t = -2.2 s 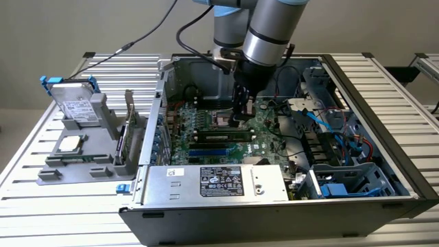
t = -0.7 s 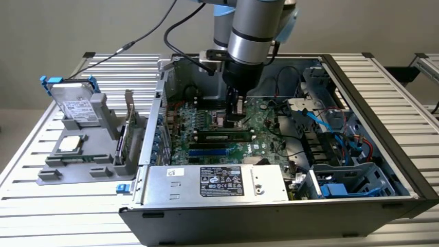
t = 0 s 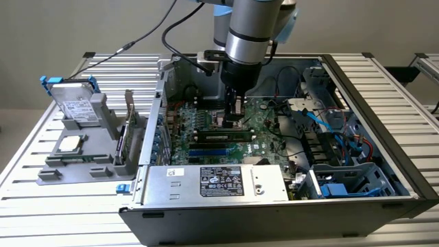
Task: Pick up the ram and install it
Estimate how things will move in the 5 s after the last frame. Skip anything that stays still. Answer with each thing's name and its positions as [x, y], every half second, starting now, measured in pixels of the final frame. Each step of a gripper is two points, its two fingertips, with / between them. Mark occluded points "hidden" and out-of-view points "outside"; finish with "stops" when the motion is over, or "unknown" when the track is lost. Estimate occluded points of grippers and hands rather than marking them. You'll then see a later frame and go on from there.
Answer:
gripper: [227, 126]/[227, 126] [227, 126]/[227, 126] [227, 126]/[227, 126] [231, 126]/[231, 126] [236, 127]/[236, 127] [238, 129]/[238, 129] [238, 130]/[238, 130] [238, 131]/[238, 131] [239, 132]/[239, 132] [239, 132]/[239, 132] [239, 128]/[239, 128]

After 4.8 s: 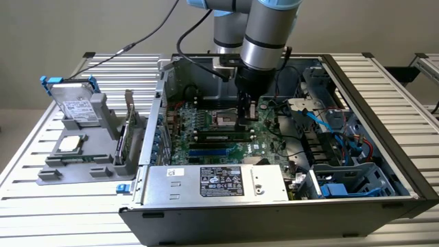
gripper: [239, 130]/[239, 130] [237, 128]/[237, 128] [230, 127]/[230, 128] [224, 127]/[224, 127] [217, 128]/[217, 128] [215, 129]/[215, 129] [215, 131]/[215, 131] stops

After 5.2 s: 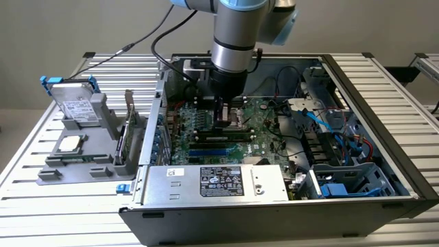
gripper: [217, 132]/[217, 132] [221, 133]/[221, 133] [226, 133]/[226, 133] [227, 132]/[227, 132] [227, 132]/[227, 132] [227, 132]/[227, 132] [227, 132]/[227, 132] [227, 130]/[227, 130] stops

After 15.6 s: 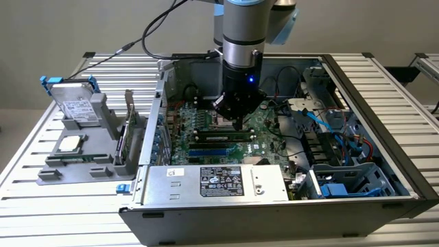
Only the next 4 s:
gripper: [237, 127]/[237, 127] [236, 127]/[236, 127] [234, 127]/[234, 127] [229, 127]/[229, 127] [227, 127]/[227, 127] stops

